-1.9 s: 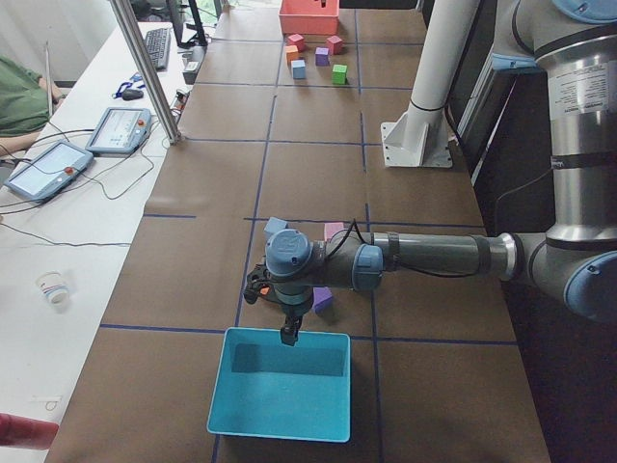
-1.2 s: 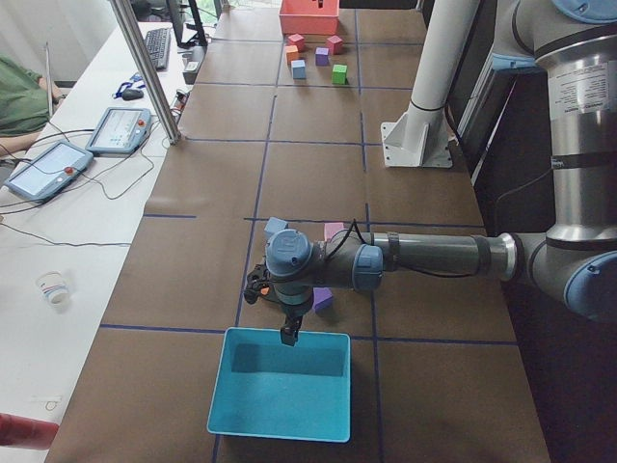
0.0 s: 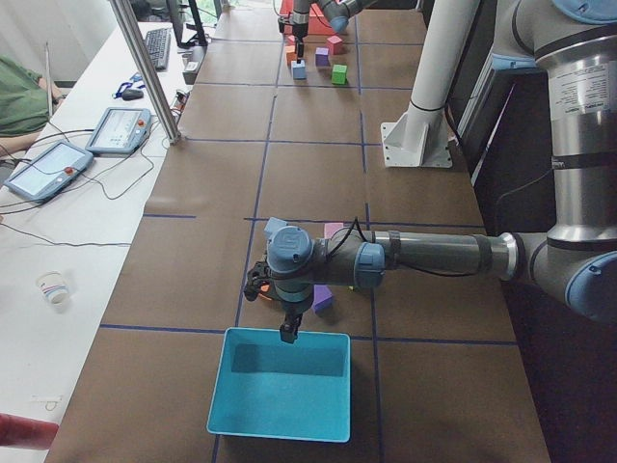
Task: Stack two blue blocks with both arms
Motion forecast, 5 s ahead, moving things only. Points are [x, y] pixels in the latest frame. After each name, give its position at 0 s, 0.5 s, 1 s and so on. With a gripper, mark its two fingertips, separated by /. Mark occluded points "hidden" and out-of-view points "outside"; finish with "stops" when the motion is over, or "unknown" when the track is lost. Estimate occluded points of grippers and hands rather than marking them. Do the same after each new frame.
light blue block: [298, 69] [298, 70] [298, 70] [293, 83] [287, 105] [289, 126] [290, 137] stops
robot's left gripper: [294, 336]/[305, 303] [293, 335]/[305, 302] [293, 335]/[305, 302] [293, 335]/[305, 302] [293, 335]/[305, 302] [293, 335]/[305, 302] [293, 335]/[305, 302] [293, 337]/[305, 304] [289, 343]/[301, 311] [281, 339]/[294, 307] [261, 319]/[278, 289]
robot's right gripper: [298, 64]/[296, 55] [301, 70]/[298, 60] [302, 75]/[299, 66] [293, 84]/[292, 77] [290, 120]/[292, 113] [293, 139]/[295, 131] [293, 141]/[296, 127] [282, 120]/[286, 107] [280, 74]/[278, 62] [295, 31]/[289, 21] [321, 1]/outside

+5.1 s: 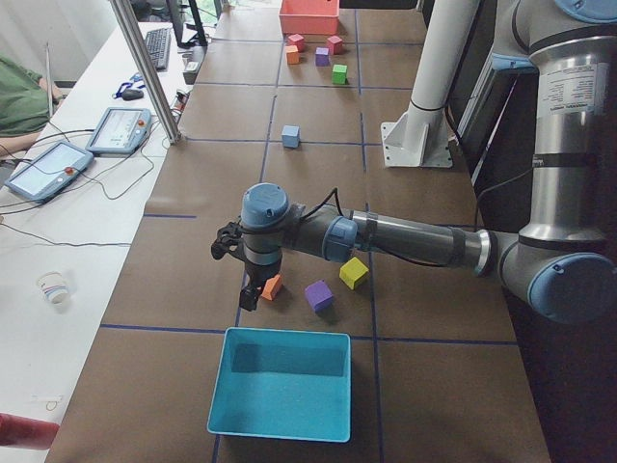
light blue block: hidden [277, 231] [277, 231] [277, 231] [277, 231] [275, 221] [273, 209] [274, 190] [281, 160] [287, 130] [288, 124]
robot's left gripper: [254, 310]/[271, 281] [257, 266]/[270, 238] [272, 247]/[285, 223] [274, 236]/[285, 215] [276, 238]/[287, 219] [274, 243]/[284, 225] [274, 229]/[280, 218] [269, 180]/[273, 170] [276, 143]/[279, 135] [287, 134]/[289, 126] [291, 131]/[293, 123]

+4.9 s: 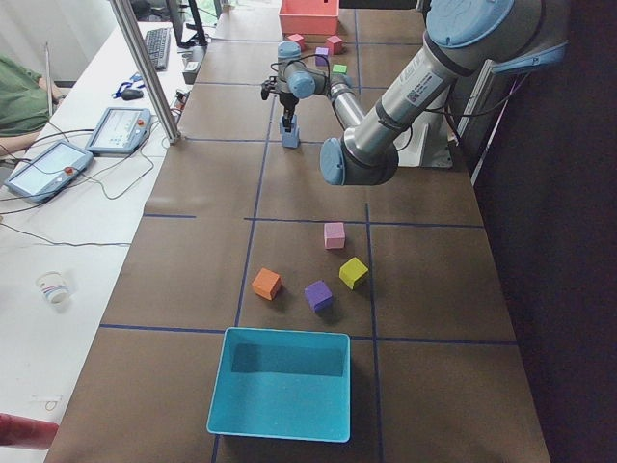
robot's left gripper: [289, 132]/[292, 124] [291, 132]/[294, 122] [289, 130]/[293, 116] [282, 133]/[288, 118] [263, 184]/[275, 165] [258, 265]/[271, 237] [290, 324]/[296, 291] [299, 339]/[303, 305] [302, 343]/[307, 308] stops

